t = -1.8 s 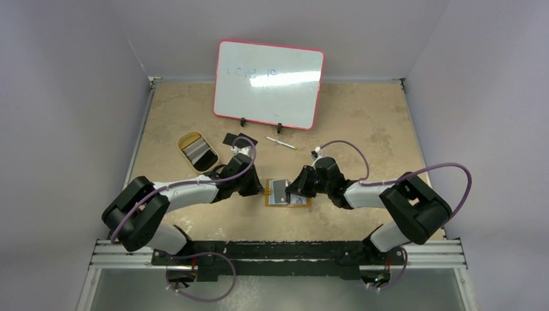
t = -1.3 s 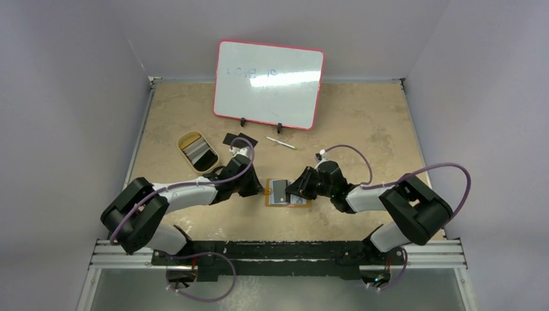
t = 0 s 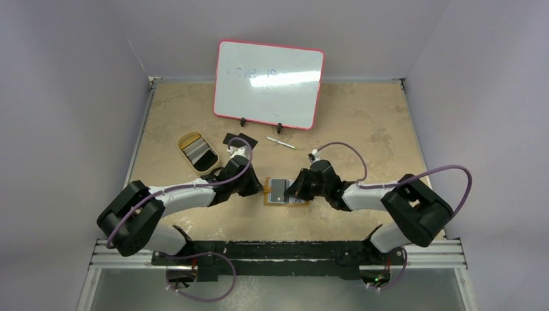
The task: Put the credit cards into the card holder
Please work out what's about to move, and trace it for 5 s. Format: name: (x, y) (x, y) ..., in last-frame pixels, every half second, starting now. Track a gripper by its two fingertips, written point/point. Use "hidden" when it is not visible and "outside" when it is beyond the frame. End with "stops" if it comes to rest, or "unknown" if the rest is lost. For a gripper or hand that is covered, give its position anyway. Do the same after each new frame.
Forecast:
robot's left gripper: (261, 188)/(263, 188) (269, 177)/(274, 175) (270, 182)/(277, 181) (271, 183)/(278, 181) (275, 181)/(282, 179) (280, 182)/(287, 181) (286, 182)/(292, 181) (294, 183)/(300, 182) (266, 160)/(274, 159) (210, 145)/(222, 145) (199, 156)/(211, 157)
robot's right gripper: (285, 193)/(285, 193) (289, 188)/(290, 189) (290, 191)/(291, 191) (288, 193)/(290, 193) (287, 193)/(288, 193) (287, 190)/(289, 191) (294, 187)/(297, 187) (305, 182)/(308, 183) stops

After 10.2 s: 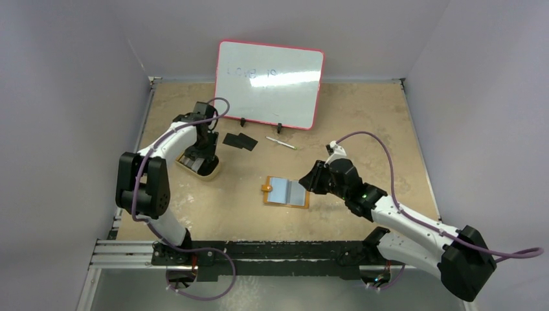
robot's left gripper: (195, 159)/(208, 161) (195, 157)/(202, 158) (199, 160)/(210, 163) (199, 161)/(206, 163) (194, 158)/(202, 160) (183, 146)/(197, 149) (187, 152)/(199, 154) (190, 152)/(194, 153) (192, 152)/(196, 153) (191, 149)/(193, 149) (187, 143)/(188, 143)

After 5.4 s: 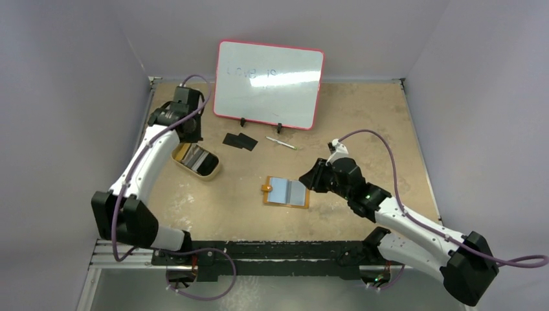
gold credit card: hidden (259, 148) (286, 176) (284, 190) (285, 193) (284, 192) (285, 192) (286, 192) (288, 193) (291, 194) (293, 194)
robot's left gripper: (192, 140)/(193, 140) (249, 142)/(250, 142) (281, 171)/(282, 171) (280, 186)/(280, 186) (280, 190)/(281, 190) (277, 187)/(278, 187) (279, 188)/(279, 188) (279, 188)/(280, 188) (281, 190)/(281, 189) (286, 190)/(287, 190) (285, 190)/(286, 190)
robot's right gripper: (300, 178)/(304, 178) (301, 180)/(305, 180) (301, 186)/(304, 186) (300, 189)/(304, 189) (299, 188)/(302, 189) (299, 188)/(302, 189) (299, 188)/(302, 189) (300, 189)/(304, 189) (302, 189)/(306, 190) (302, 189)/(305, 190) (307, 190)/(314, 192)

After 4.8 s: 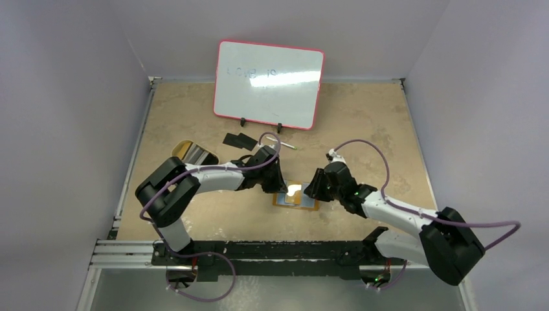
robot's left gripper: (286, 190)/(287, 190) (285, 190)/(286, 190) (289, 191)/(290, 191) (295, 190)/(296, 190) (297, 187)/(301, 186) (294, 186)/(300, 185) (254, 156)/(266, 156) (191, 140)/(205, 142) (176, 150)/(190, 150) (184, 153)/(197, 154) (186, 153)/(196, 154)

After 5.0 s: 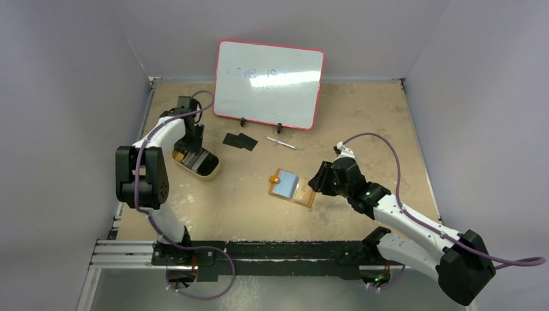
gold credit card: (186, 154) (186, 154) (185, 153) (185, 150) hidden (232, 135) (263, 147) (279, 157) (292, 166) (304, 185) (302, 183)
robot's left gripper: (186, 153)/(196, 154) (188, 153)/(193, 153) (186, 151)/(188, 151) (183, 147)/(184, 147) (192, 133)/(193, 133) (235, 131)/(236, 131) (260, 148)/(260, 147) (269, 158)/(270, 157) (259, 168)/(265, 166) (267, 184)/(274, 184) (271, 189)/(275, 189)
robot's right gripper: (309, 182)/(316, 184) (309, 182)/(316, 183) (308, 181)/(315, 182) (308, 181)/(315, 182) (300, 174)/(306, 175) (292, 163)/(295, 163) (283, 153)/(286, 153) (280, 153)/(280, 153) (298, 163)/(298, 163) (305, 182)/(305, 182) (305, 180)/(305, 180)

